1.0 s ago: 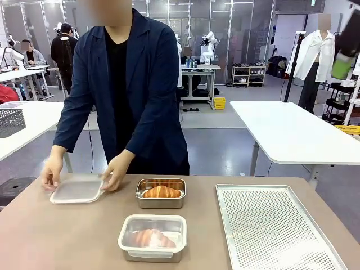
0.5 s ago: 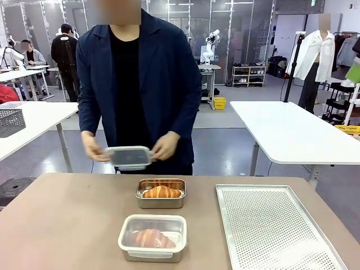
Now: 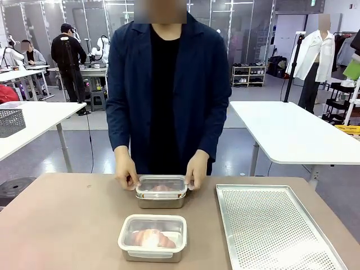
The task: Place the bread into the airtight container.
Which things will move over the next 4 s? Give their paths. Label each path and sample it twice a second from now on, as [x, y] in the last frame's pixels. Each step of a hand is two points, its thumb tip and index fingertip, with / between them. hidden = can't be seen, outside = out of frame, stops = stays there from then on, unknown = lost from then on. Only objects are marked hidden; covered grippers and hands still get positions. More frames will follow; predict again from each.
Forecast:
human hand on the left: [138, 184]/[133, 189] [138, 187]/[129, 190] [140, 189]/[131, 195] [142, 191]/[135, 202] [145, 193]/[139, 209] [145, 183]/[140, 194] [146, 173]/[142, 179] [124, 173]/[119, 178] [147, 171]/[143, 176]
human hand on the right: [186, 182]/[192, 188] [184, 185]/[191, 192] [180, 188]/[185, 196] [176, 191]/[178, 199] [172, 195]/[171, 202] [188, 178]/[189, 185] [203, 162]/[206, 168] [210, 153]/[210, 157] [204, 168]/[207, 172]

